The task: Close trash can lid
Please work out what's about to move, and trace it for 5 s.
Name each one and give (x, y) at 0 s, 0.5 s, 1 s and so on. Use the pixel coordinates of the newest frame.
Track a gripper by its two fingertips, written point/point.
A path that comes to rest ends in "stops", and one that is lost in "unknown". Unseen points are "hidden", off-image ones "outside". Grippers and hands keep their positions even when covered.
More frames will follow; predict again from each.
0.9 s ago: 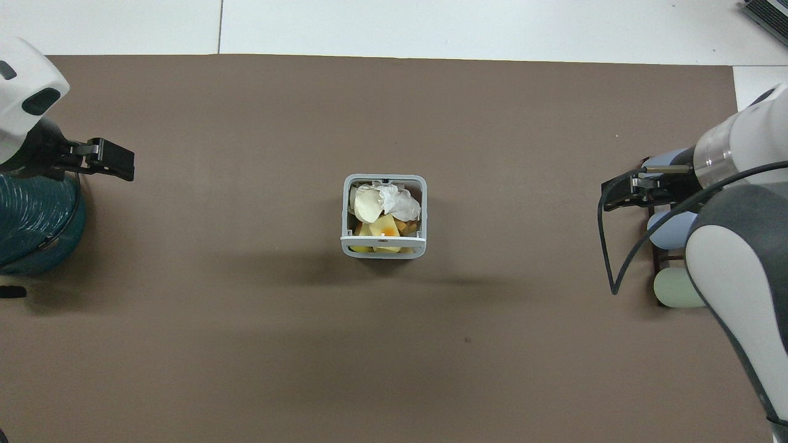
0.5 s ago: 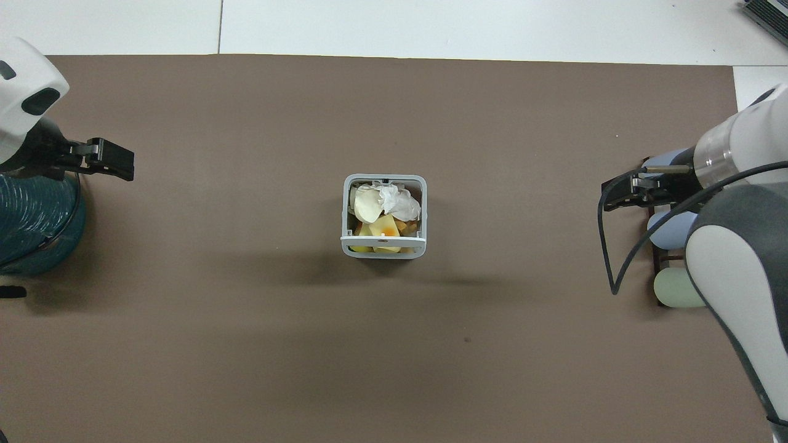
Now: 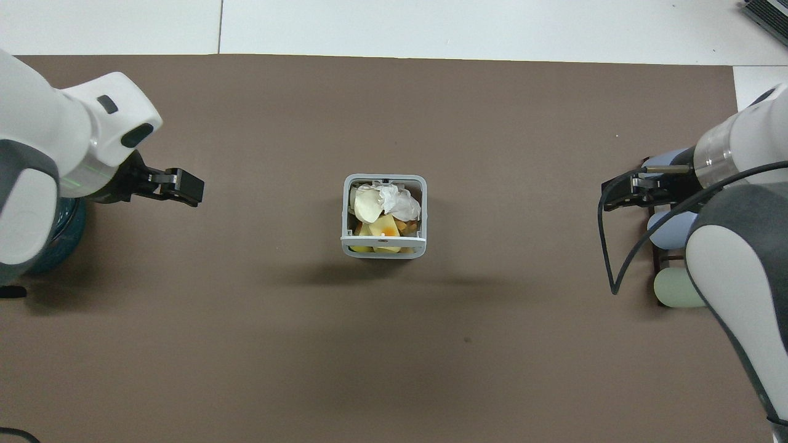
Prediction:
white trash can lid: (384, 242) (384, 242) (384, 242) (384, 239) (384, 223) (384, 217) stops
robot's left gripper: (187, 195)/(125, 191) (271, 242)/(246, 242) (352, 272)/(341, 272) (375, 238)/(367, 240) (373, 198)/(369, 199) (378, 185)/(375, 186) (380, 180)/(377, 181) (368, 175)/(364, 176) (285, 145)/(281, 147) (170, 144)/(161, 146) (116, 154)/(76, 159)

